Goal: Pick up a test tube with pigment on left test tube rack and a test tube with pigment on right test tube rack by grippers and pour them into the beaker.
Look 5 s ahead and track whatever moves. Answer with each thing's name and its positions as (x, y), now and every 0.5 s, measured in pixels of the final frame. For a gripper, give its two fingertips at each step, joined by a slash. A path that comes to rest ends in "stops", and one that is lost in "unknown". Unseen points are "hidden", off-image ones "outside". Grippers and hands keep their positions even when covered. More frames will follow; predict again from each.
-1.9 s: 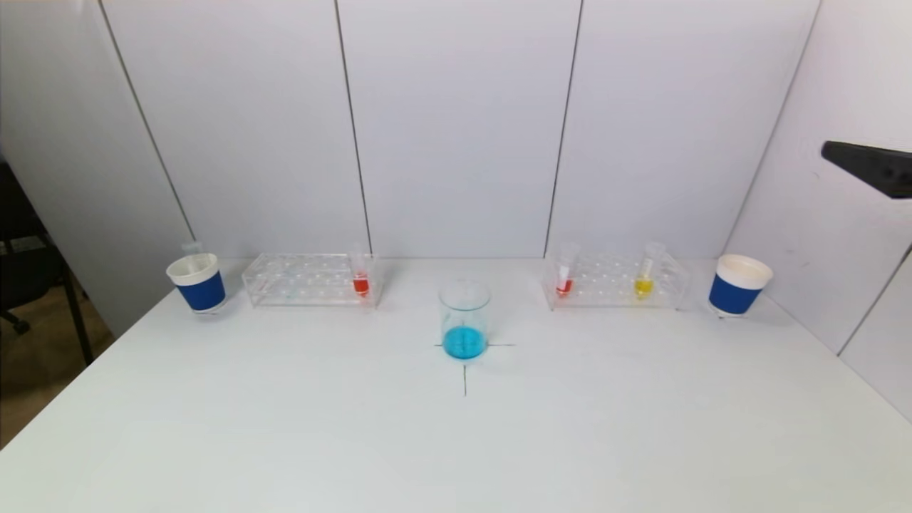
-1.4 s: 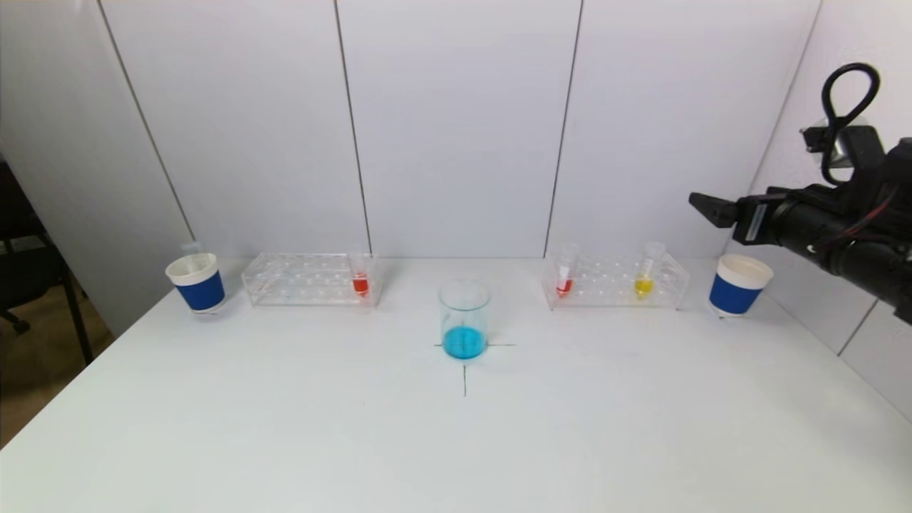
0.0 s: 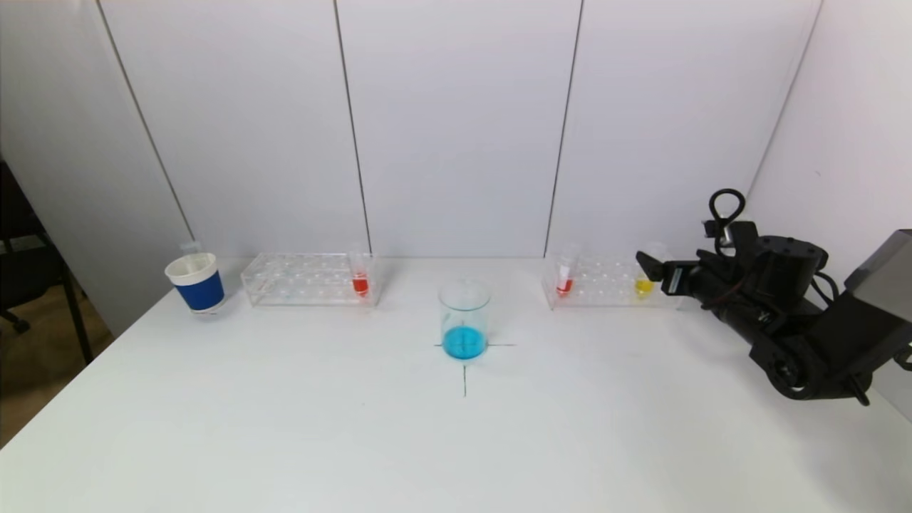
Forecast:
robot's right gripper: (647, 248)/(704, 250) (642, 252)/(697, 255) (637, 253)/(691, 255) (634, 249)/(687, 251) (629, 248)/(682, 250) (625, 248)/(678, 250) (625, 250)/(676, 251) (627, 249)/(679, 250) (627, 249)/(678, 250) (640, 250)/(661, 250) (643, 250)/(657, 251)

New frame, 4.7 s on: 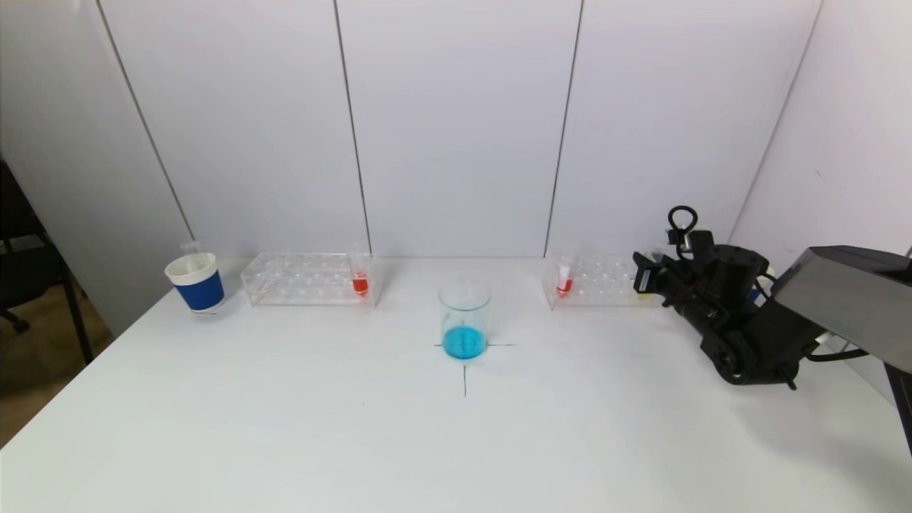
test tube with yellow pigment: (648, 272) (648, 272) (653, 261) (667, 226) (657, 180) (580, 149) (518, 178) (486, 198) (476, 212) (477, 230) (482, 238)
robot's right gripper: (644, 250)/(657, 251) (643, 250)/(657, 250) (646, 240)/(661, 240) (660, 204)/(675, 205) (655, 153)/(671, 152) (572, 125)/(588, 119) (500, 148)/(513, 136) (462, 191)/(470, 176) (452, 204)/(458, 187) (454, 226)/(459, 210) (462, 239)/(465, 223)

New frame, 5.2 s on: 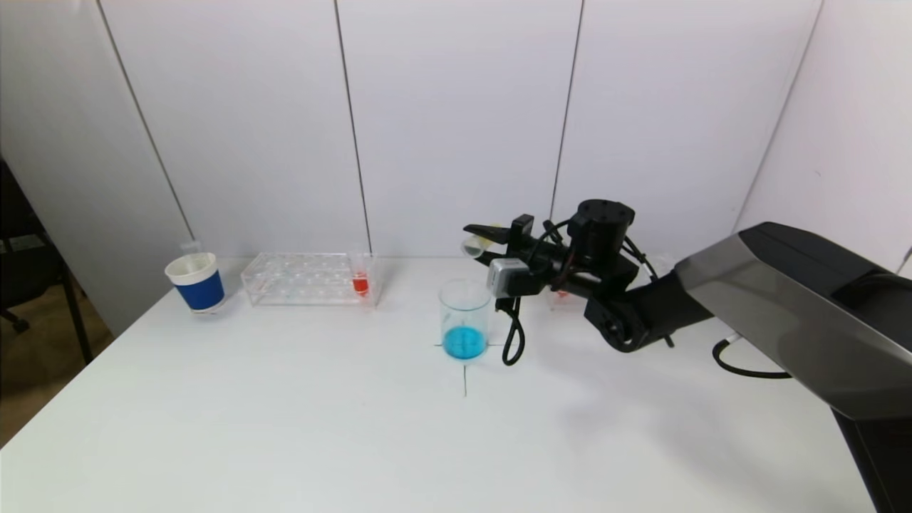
test tube with yellow pigment: (484, 239) (486, 237) (487, 235) (485, 231) (483, 228) (481, 225) (480, 225) (490, 221) (536, 186) (616, 172) (719, 172)
robot's right gripper: (466, 238)/(469, 223) (469, 235)/(471, 220) (469, 235)/(470, 221) (469, 234)/(469, 220) (465, 231)/(465, 218) (465, 225)/(464, 213) (464, 227)/(463, 214) (468, 219)/(473, 204) (509, 167)/(523, 157) (612, 145)/(630, 143) (716, 146)/(734, 147)

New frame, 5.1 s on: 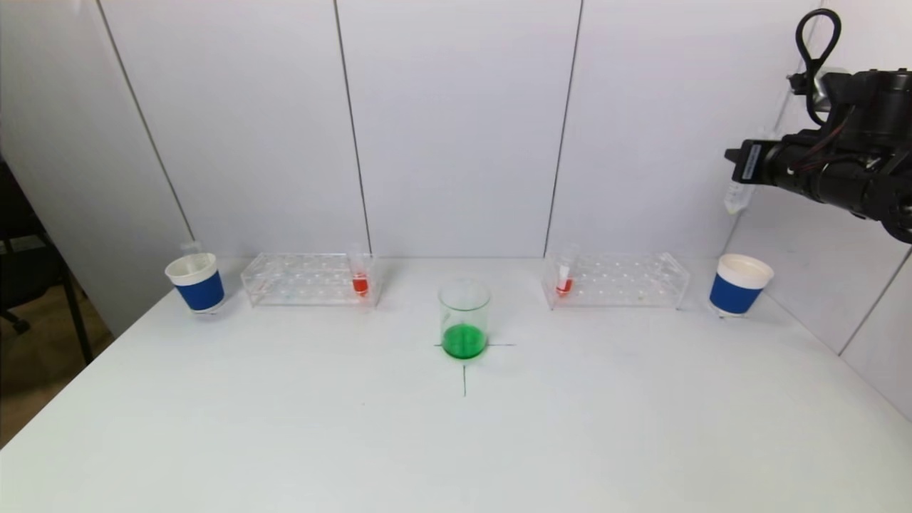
test tube with yellow pigment: (747, 172) (763, 190) (769, 212) (766, 231) (752, 246) (747, 255) (745, 260) (744, 262) (736, 271) (730, 276) (730, 276)
robot's right gripper: (732, 146)/(751, 147) (754, 164)/(772, 166) (766, 187)/(784, 190) (759, 210)/(776, 212) (748, 224)/(764, 226) (741, 235)/(757, 238) (741, 239)/(758, 241) (742, 240)/(758, 242) (733, 238)/(767, 243) (727, 227)/(788, 236) (742, 200)/(814, 207)

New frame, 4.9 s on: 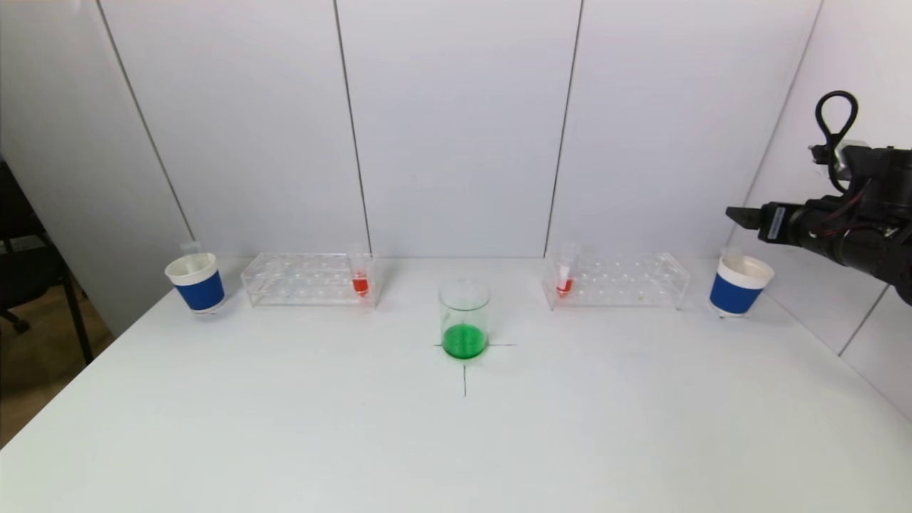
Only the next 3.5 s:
robot's right gripper: (736, 205)/(804, 212) (780, 222)/(869, 225) (881, 336)/outside outside outside outside stops

